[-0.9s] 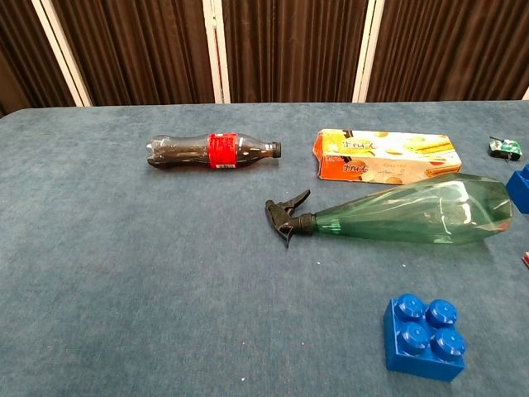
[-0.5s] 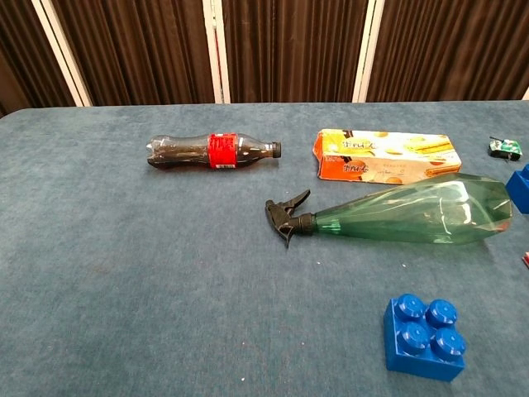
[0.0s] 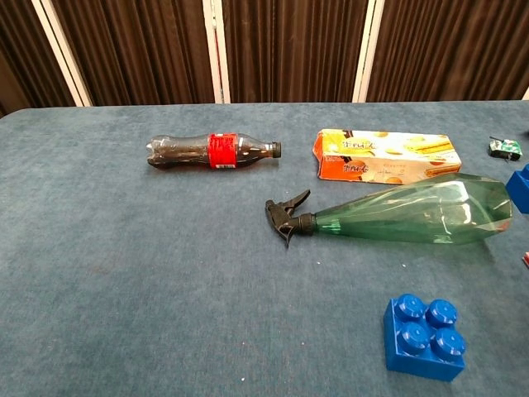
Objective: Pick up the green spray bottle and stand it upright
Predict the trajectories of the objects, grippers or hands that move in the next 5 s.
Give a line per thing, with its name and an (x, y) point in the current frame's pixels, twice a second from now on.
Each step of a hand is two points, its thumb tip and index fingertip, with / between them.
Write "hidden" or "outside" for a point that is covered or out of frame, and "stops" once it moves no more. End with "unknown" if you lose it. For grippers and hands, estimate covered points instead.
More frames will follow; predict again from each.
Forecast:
green spray bottle: (405, 213) (405, 213) (405, 213) (405, 213) (405, 213) (403, 210) (344, 159) (335, 94) (374, 75) (408, 110) (415, 136)
white and black robot hand: outside (399, 270)/(346, 163) (358, 253)/(320, 181) (352, 243)/(328, 197) (358, 241)/(336, 198) (355, 238)/(342, 203) (324, 188)/(310, 142) (322, 104)/(319, 58) (373, 45)/(380, 15) (409, 79)/(412, 47) (415, 113)/(420, 77)

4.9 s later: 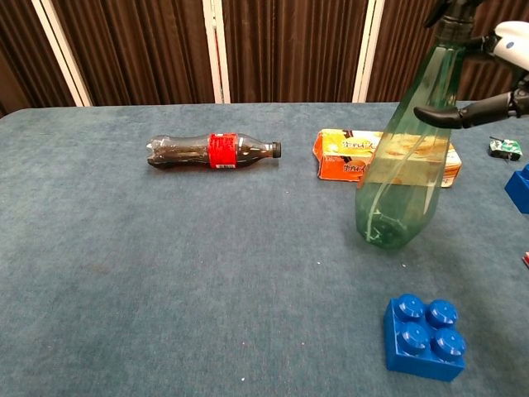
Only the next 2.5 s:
green spray bottle: (415, 134) (416, 144) (425, 154) stops
white and black robot hand: (415, 111)/(419, 74) (417, 122)/(422, 85) (426, 142)/(424, 94) (436, 158)/(419, 111) (500, 166)/(495, 74) outside

